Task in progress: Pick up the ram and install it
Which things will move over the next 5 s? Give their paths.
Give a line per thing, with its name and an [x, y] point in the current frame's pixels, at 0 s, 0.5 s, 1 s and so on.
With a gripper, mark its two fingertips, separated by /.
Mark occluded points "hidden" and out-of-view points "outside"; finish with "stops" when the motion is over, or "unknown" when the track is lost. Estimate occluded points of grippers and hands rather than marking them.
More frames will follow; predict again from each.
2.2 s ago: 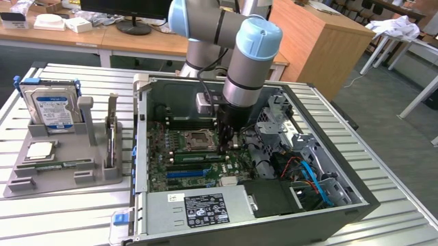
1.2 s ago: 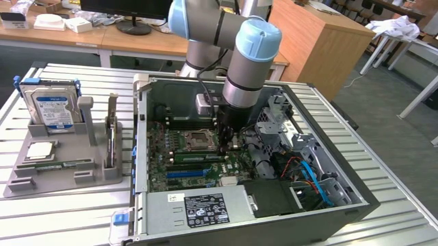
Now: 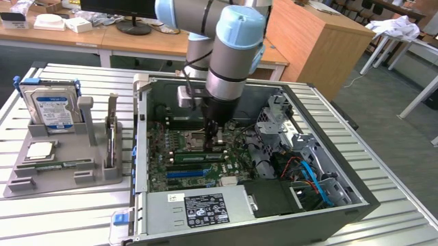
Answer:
gripper: [207, 150]/[207, 150] [198, 151]/[198, 151] [189, 151]/[189, 151] [186, 153]/[186, 153] [185, 154]/[185, 154] [185, 155]/[185, 155] [185, 155]/[185, 156] [185, 156]/[185, 156] [185, 156]/[185, 156] [185, 156]/[185, 156] [188, 150]/[188, 150]

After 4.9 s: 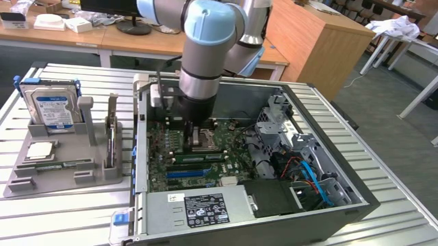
gripper: [187, 151]/[187, 151] [195, 146]/[195, 146] [202, 141]/[202, 141] [207, 139]/[207, 139] stops

